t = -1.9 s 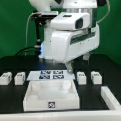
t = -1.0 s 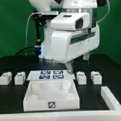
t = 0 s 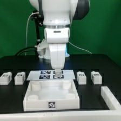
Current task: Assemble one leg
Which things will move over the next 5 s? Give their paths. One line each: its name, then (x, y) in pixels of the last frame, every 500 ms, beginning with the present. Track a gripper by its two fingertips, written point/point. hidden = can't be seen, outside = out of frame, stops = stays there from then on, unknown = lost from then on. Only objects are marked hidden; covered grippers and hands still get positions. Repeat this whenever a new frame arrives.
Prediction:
white square tabletop: (51, 95) (51, 95) (51, 95) (50, 95) (54, 96) (66, 98) (77, 100) (82, 100) stops
gripper: (57, 76)/(57, 69) (54, 88)/(54, 80) (54, 87)/(54, 82) (54, 85)/(54, 84) (54, 85)/(54, 84) (69, 87)/(69, 86) (81, 91)/(81, 90) (81, 91)/(81, 90) (82, 95)/(79, 87) (82, 95)/(79, 87) (83, 82)/(83, 75)

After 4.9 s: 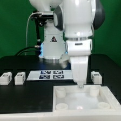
gripper: (81, 86)/(81, 78) (95, 75)/(97, 69) (92, 75)/(98, 69) (93, 71)/(107, 67) (94, 70)/(111, 68) (92, 70)/(109, 68) (90, 70)/(108, 70) (92, 71)/(108, 71) (92, 74)/(108, 74) (91, 77)/(107, 77) (95, 77)/(102, 77)

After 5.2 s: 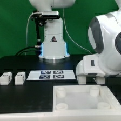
white table leg with tags: (99, 78) (100, 73) (102, 62) (102, 57) (100, 52) (103, 60) (105, 81) (104, 89) (104, 92) (104, 92) (103, 93)
gripper: (95, 77)/(102, 77) (96, 71)/(103, 70) (96, 57)/(104, 56) (94, 56)/(102, 55) (94, 50)/(104, 49) (96, 58)/(106, 57) (99, 77)/(109, 76) (98, 87)/(108, 85) (98, 90)/(107, 88) (97, 91)/(108, 89) (91, 92)/(113, 89)

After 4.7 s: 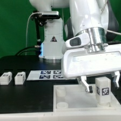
white table leg with tags: (103, 93) (103, 93) (103, 93) (103, 93) (104, 93) (104, 93) (105, 93) (105, 93) (105, 94) (104, 94) (104, 94)
gripper: (92, 92)/(113, 89) (91, 92)/(113, 89) (92, 81)/(115, 78) (91, 86)/(114, 81) (95, 87)/(118, 81) (100, 85)/(111, 83) (98, 85)/(109, 86) (101, 83)/(109, 86) (101, 83)/(104, 87) (100, 81)/(111, 89) (95, 84)/(118, 86)

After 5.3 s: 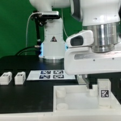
gripper: (93, 88)/(118, 87) (99, 88)/(110, 88) (104, 86)/(111, 90) (104, 85)/(111, 90) (96, 87)/(118, 90) (92, 89)/(117, 86) (97, 89)/(112, 88) (98, 88)/(107, 91) (103, 87)/(107, 92) (96, 87)/(113, 93) (92, 90)/(116, 90)

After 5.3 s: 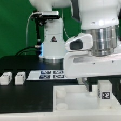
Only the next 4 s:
gripper: (93, 91)/(118, 89) (99, 90)/(110, 90) (102, 88)/(109, 92) (104, 88)/(108, 92) (96, 87)/(116, 92) (94, 91)/(120, 89) (99, 91)/(111, 91) (101, 89)/(108, 93) (104, 89)/(106, 94)

